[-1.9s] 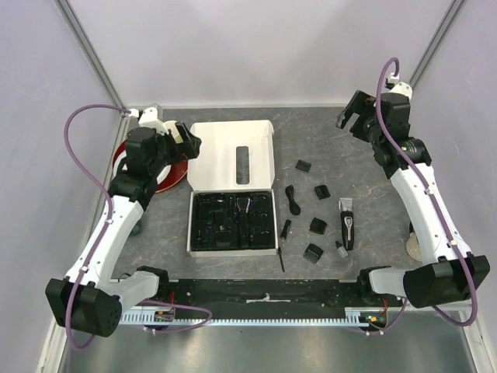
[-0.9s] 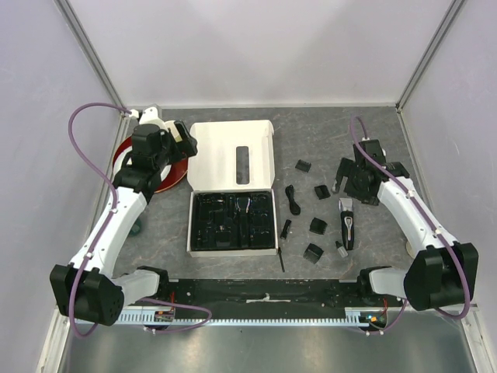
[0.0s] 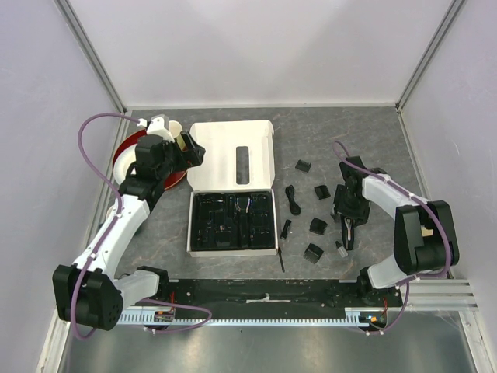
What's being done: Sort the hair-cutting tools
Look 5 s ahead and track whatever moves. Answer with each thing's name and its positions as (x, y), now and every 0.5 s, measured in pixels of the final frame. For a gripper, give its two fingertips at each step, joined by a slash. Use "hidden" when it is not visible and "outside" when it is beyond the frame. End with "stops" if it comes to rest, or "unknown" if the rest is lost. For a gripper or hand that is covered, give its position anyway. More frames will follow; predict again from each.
black and silver hair clipper: (347, 224) (349, 220) (313, 198) (267, 195) (248, 209) (243, 218) (243, 220) stops
small clear oil bottle: (341, 249) (330, 256) stops
robot's left gripper: (180, 155)/(203, 149) (180, 156)/(203, 150) (180, 158)/(203, 152) (174, 171)/(198, 163) (178, 188)/(200, 181) (185, 196)/(206, 190) (185, 195)/(206, 189) (185, 195)/(206, 189) (183, 195)/(205, 189) (183, 195)/(205, 189) (183, 207)/(205, 199)
robot's right gripper: (337, 221)/(354, 225) (343, 219)/(355, 222) (316, 179)/(328, 181) (256, 189)/(267, 187) (238, 197)/(249, 197) (239, 210)/(251, 210) (238, 215)/(250, 215) (233, 213)/(249, 213) (239, 213)/(248, 213) (241, 217)/(248, 217) (242, 199)/(257, 199)

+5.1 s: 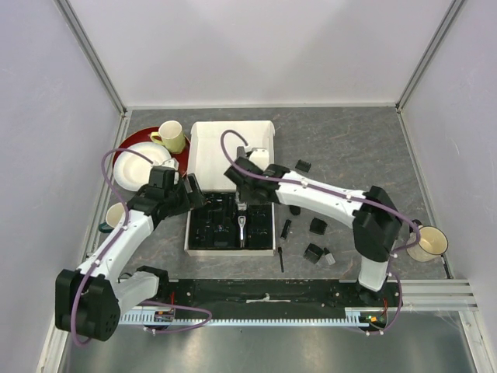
small clear oil bottle: (329, 256) (329, 256) (329, 256) (329, 256) (329, 256) (329, 256) (329, 255) (314, 242) (271, 206) (233, 208) (220, 231)
robot's left gripper: (183, 208)/(205, 200) (190, 217)/(210, 209) (198, 219)/(216, 210) (195, 206)/(214, 198) (194, 198)/(213, 191) (189, 196)/(209, 189) (187, 195)/(207, 189) (186, 195)/(206, 189) (183, 195)/(203, 189) (178, 200)/(199, 195) (175, 207)/(197, 201)
robot's right gripper: (244, 197)/(258, 197) (280, 189)/(297, 192) (300, 200)/(319, 201) (307, 224)/(327, 224) (324, 249)/(339, 250) (324, 255)/(338, 256) (324, 256)/(333, 256) (325, 242)/(327, 242) (287, 193)/(289, 193) (223, 205)/(225, 205) (217, 230)/(218, 230)

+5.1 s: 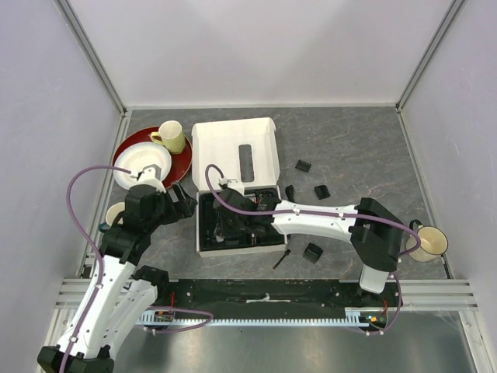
small clear oil bottle: (219, 234) (211, 239) (206, 236) stops
robot's right gripper: (219, 232)/(220, 231) (210, 236)/(212, 236) (206, 233)/(207, 233) (208, 235)/(211, 235) (205, 238)/(216, 237) (208, 233)/(215, 233) (210, 234)/(211, 234) (208, 235)/(209, 234) (205, 230)/(215, 228) (207, 232)/(211, 231) (208, 232)/(209, 231)

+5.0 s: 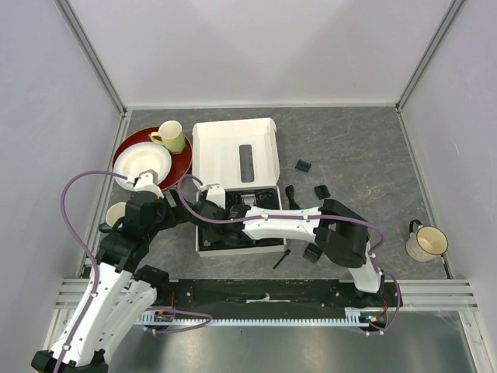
small black cylindrical battery: hidden (288, 228) (288, 228) (288, 228) (288, 228) (287, 226) (286, 212) (261, 201) (237, 203) (234, 203) (232, 202)
robot's right gripper: (208, 232)/(209, 232) (208, 224)/(216, 223) (273, 208)/(295, 210) (301, 217)/(317, 220) (286, 227)/(297, 227) (288, 228)/(290, 228) (288, 207)/(290, 207) (254, 199)/(256, 199) (238, 203)/(241, 203) (235, 203)/(238, 204) (232, 201)/(243, 201)

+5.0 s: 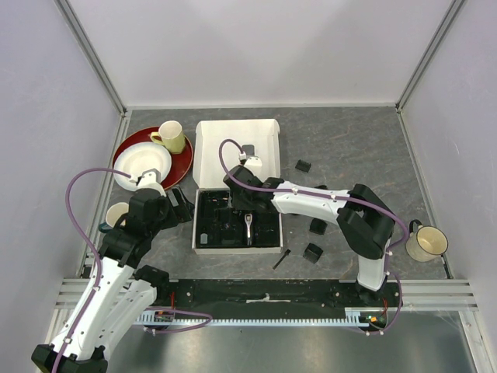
black comb guard: (313, 253) (313, 253) (313, 253) (313, 253) (313, 253) (313, 253) (313, 253) (313, 253) (313, 253) (297, 225) (235, 233)
robot's right gripper: (232, 201)/(243, 202) (234, 202)/(238, 202) (236, 205)/(238, 205) (234, 194)/(245, 194) (279, 200)/(307, 204) (308, 220)/(335, 228) (311, 242)/(334, 253) (306, 245)/(327, 256) (310, 246)/(323, 253) (290, 215)/(305, 219) (231, 220)/(246, 220)

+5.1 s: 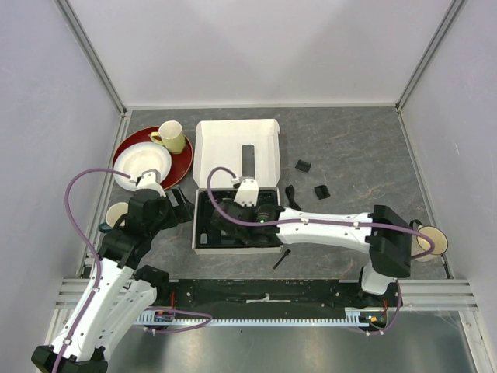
robot's right gripper: (227, 222)/(242, 221) (218, 224)/(233, 223) (220, 224)/(235, 222) (222, 229)/(236, 227) (220, 230)/(236, 227) (224, 229)/(233, 228) (224, 230)/(227, 229) (222, 231)/(227, 230) (216, 225)/(230, 223) (270, 219)/(283, 222) (292, 240)/(301, 244)

